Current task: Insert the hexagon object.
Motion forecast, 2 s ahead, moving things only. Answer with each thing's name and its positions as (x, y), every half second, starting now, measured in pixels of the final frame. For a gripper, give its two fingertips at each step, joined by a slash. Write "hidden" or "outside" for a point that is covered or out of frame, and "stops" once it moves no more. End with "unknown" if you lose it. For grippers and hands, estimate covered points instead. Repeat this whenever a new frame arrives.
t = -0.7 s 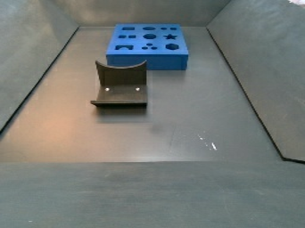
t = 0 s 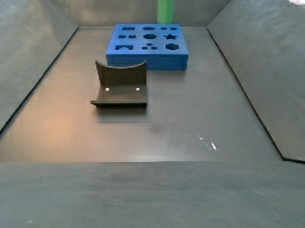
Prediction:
green hexagonal peg: (165, 4) (168, 17) (171, 28) (176, 30) (174, 42)
robot gripper: outside outside (164, 24)/(180, 25) (168, 27)/(184, 28) (167, 39)/(183, 40)

